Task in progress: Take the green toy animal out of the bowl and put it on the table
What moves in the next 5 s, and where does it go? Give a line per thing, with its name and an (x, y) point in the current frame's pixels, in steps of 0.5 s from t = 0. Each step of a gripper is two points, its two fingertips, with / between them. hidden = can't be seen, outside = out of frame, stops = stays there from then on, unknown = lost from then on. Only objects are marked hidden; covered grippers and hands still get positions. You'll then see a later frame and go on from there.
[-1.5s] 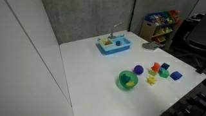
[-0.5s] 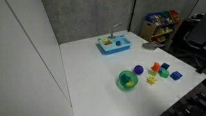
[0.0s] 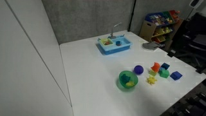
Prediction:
teal green toy animal: (125, 79) (125, 79) (125, 79) (125, 79) (125, 79) (125, 79) (125, 79) (125, 78) (126, 78) (127, 75) (128, 72)
gripper: (178, 51)/(170, 56) (160, 56)/(151, 60) (153, 62)/(144, 66) (152, 63)/(144, 67) (147, 68)/(139, 73) (140, 71)/(132, 75) (135, 72)/(128, 77) (132, 75)/(126, 79) (131, 77)/(125, 81) (129, 78)/(125, 80) (128, 74)/(125, 76)

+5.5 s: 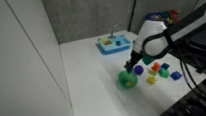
teal green toy animal: (128, 69) (142, 63) (155, 56) (165, 52) (170, 51) (175, 51) (177, 50) (173, 52) (169, 55) (166, 57) (164, 58)
gripper: (131, 69)/(128, 71) (142, 58)/(139, 59) (157, 53)/(154, 54) (170, 51)/(167, 52) (181, 51)/(177, 51) (181, 51)/(176, 51) (179, 51)/(174, 51) (174, 52)/(170, 53) (169, 56)/(166, 56) (166, 57)/(163, 58) (164, 59)/(161, 60)

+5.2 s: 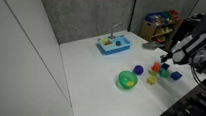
teal green toy animal: (164, 59) (164, 60) (165, 60) (166, 60) (161, 59) (158, 57) stops
gripper: (164, 60)/(161, 61) (166, 61)/(162, 61) (166, 61)/(163, 62) (169, 61)/(165, 61) (173, 59)/(165, 61) (175, 60)/(167, 62) (173, 56)/(164, 58) (165, 55)/(156, 57) (162, 58)/(153, 61) (167, 53)/(157, 56) (176, 43)/(165, 45)

